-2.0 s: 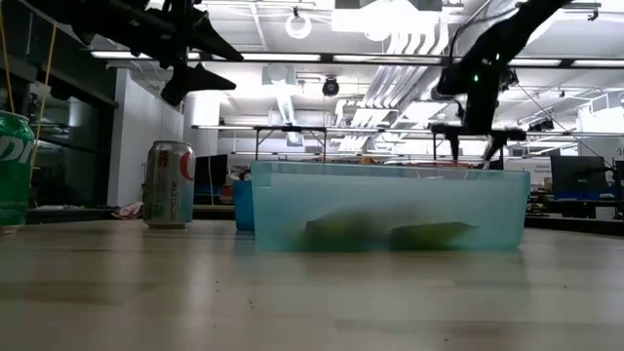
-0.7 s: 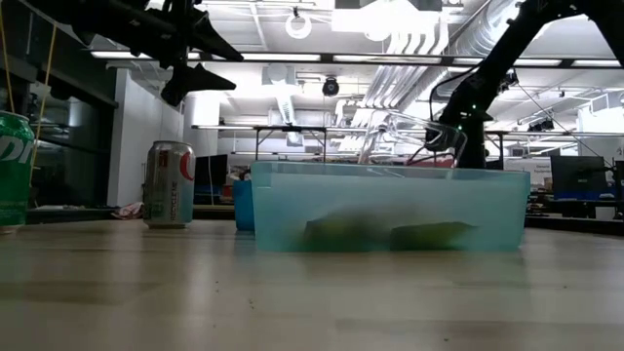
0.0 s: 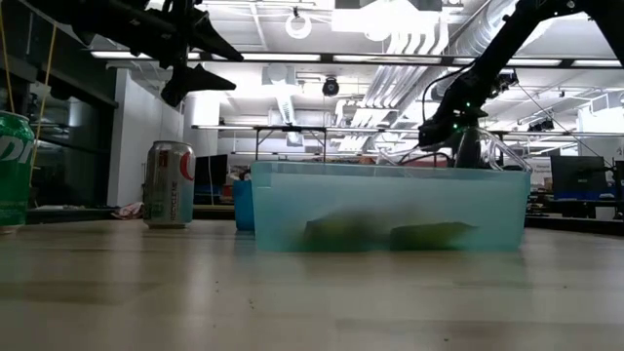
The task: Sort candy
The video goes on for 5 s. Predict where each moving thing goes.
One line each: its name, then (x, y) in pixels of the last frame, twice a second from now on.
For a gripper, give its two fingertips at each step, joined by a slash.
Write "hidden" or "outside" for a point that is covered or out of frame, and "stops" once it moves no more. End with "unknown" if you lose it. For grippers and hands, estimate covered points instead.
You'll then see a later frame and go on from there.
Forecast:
brown wrapped candy bar: hidden hidden (513, 154) (525, 159) (495, 138) (422, 76) (399, 95) (404, 146) hidden hidden hidden
clear plastic container: (470, 171) (462, 189) (462, 189) (459, 190) (443, 191) (437, 192) stops
robot's left gripper: (236, 87)/(243, 62) (236, 87)/(243, 62) (236, 87)/(243, 62) (236, 87)/(243, 62) (236, 88)/(243, 63) (236, 87)/(244, 63) (236, 87)/(244, 63) (236, 87)/(244, 64) (236, 88)/(244, 64) (243, 72)/(249, 47) (238, 61)/(251, 43)
robot's right gripper: (476, 216)/(477, 216) (464, 195)/(464, 195) (496, 158)/(496, 158) (519, 176)/(519, 176) (496, 157)/(496, 157) (408, 67)/(408, 67) (392, 73)/(392, 73) (396, 153)/(396, 153) (396, 154)/(404, 159) (367, 78)/(379, 93) (358, 37)/(364, 59)

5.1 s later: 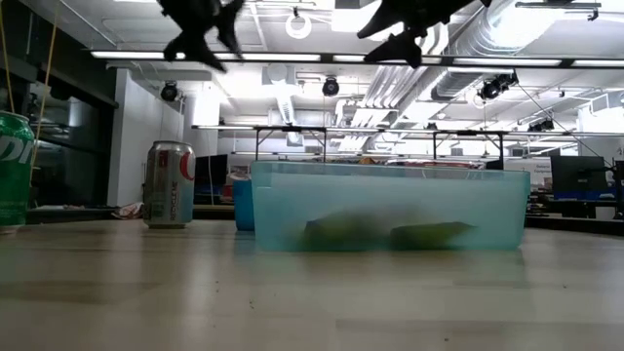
red and white wrapped candy: (133, 212) (133, 212) (133, 212) (133, 212) (133, 212) (144, 212) (150, 212) (149, 213) (149, 213) hidden hidden
robot's left gripper: (228, 72)/(243, 62) (161, 157)/(179, 162) (134, 187)/(153, 195) (127, 195)/(145, 205) (124, 209)/(132, 213) (143, 220)/(143, 220) (165, 183)/(165, 183) (154, 204)/(158, 204) (142, 203)/(159, 203) (136, 220)/(151, 220) (195, 133)/(196, 132)
robot's right gripper: (359, 38)/(365, 60) (376, 55)/(382, 77) (385, 56)/(388, 78) (384, 57)/(388, 79) (383, 56)/(390, 79) (388, 47)/(391, 73) (382, 50)/(385, 73) (378, 48)/(382, 70) (378, 51)/(382, 72) (378, 52)/(383, 72) (371, 47)/(376, 68)

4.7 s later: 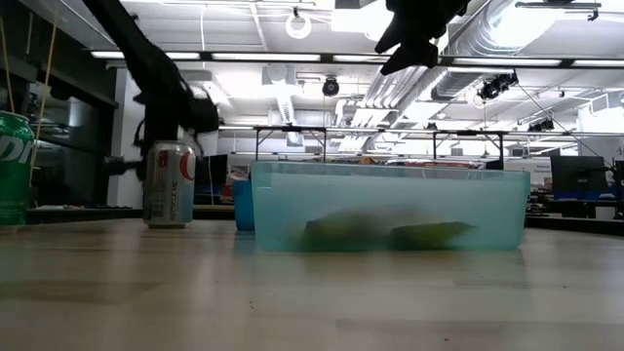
robot's left gripper: (153, 207)/(156, 207) (217, 92)/(217, 92) (268, 7)/(268, 6) outside (307, 2)/outside (273, 22)/outside (228, 44)/(233, 25) (228, 48)/(234, 28) (227, 38)/(232, 19) stops
robot's right gripper: (378, 53)/(383, 73) (363, 40)/(369, 61) outside/(335, 3) outside outside (342, 1)/(342, 2) (413, 127)/(414, 128) (420, 160)/(430, 165) (399, 106)/(416, 117) (466, 135)/(491, 133) (484, 193)/(509, 185)

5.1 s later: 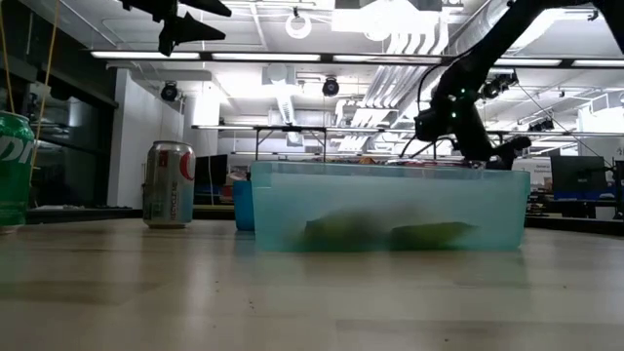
dark wrapped candy: hidden hidden hidden (486, 157) hidden (528, 223) (533, 222) (534, 222) (535, 222) (535, 222) (526, 223)
clear plastic container: (437, 192) (437, 192) (437, 192) (437, 192) (437, 192) (445, 191) (454, 189) (445, 191) (438, 192) stops
robot's left gripper: (225, 38)/(231, 18) (225, 38)/(231, 18) (224, 41)/(230, 22) (222, 45)/(228, 27) (224, 41)/(229, 22) (222, 45)/(229, 26) (221, 46)/(229, 27) (220, 50)/(227, 31) (215, 59)/(223, 40) stops
robot's right gripper: (485, 197)/(509, 188) (498, 215)/(518, 205) (508, 217)/(515, 213) (492, 167)/(494, 167) (492, 175)/(493, 175) (512, 214)/(517, 213) (512, 208)/(524, 204) (506, 211)/(519, 209) (463, 204)/(476, 206) (502, 216)/(516, 216) (515, 222)/(519, 222)

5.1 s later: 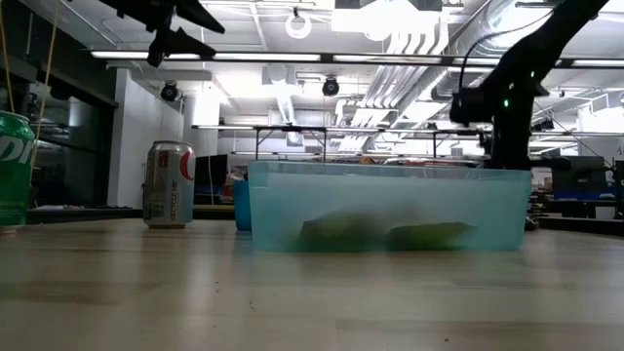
small brown wrapped candy: hidden hidden hidden hidden hidden (427, 55) (403, 82) hidden hidden hidden hidden
robot's left gripper: (216, 55)/(224, 35) (217, 52)/(225, 32) (217, 52)/(225, 32) (217, 53)/(225, 32) (217, 52)/(224, 33) (229, 27)/(234, 7) (255, 18)/outside (255, 15)/outside (255, 15)/outside (254, 18)/outside (253, 28)/(257, 6)
robot's right gripper: (505, 209)/(506, 209) (494, 181)/(498, 181) (475, 209)/(496, 213) (467, 223)/(484, 228) (475, 192)/(475, 192) (429, 63)/(429, 63) (406, 50)/(406, 50) (410, 154)/(410, 154) (413, 170)/(425, 176) (438, 122)/(460, 125) (484, 158)/(512, 163)

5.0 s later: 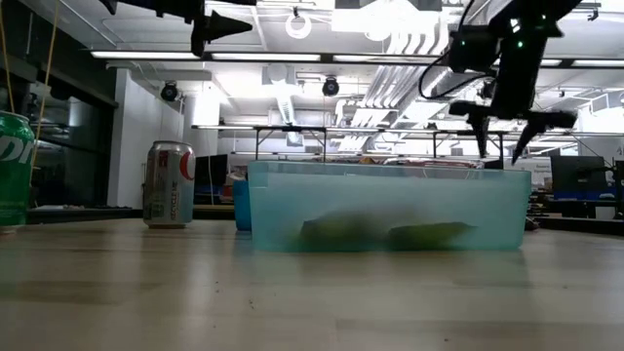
dark wrapped candy: (524, 223) (524, 223) (524, 223) (520, 214) (416, 75) (410, 105) (406, 130) hidden hidden hidden hidden
robot's left gripper: (253, 28)/(257, 6) (248, 43)/(251, 22) (242, 54)/(244, 32) (239, 60)/(243, 39) (249, 28)/(250, 6) (254, 14)/outside (255, 3)/outside (255, 4)/outside outside outside (173, 33)/(173, 33)
robot's right gripper: (484, 158)/(512, 163) (503, 195)/(527, 202) (507, 222)/(531, 229) (519, 211)/(520, 211) (420, 78)/(421, 79) (417, 78)/(417, 79) (403, 138)/(405, 139) (385, 103)/(394, 113) outside outside outside

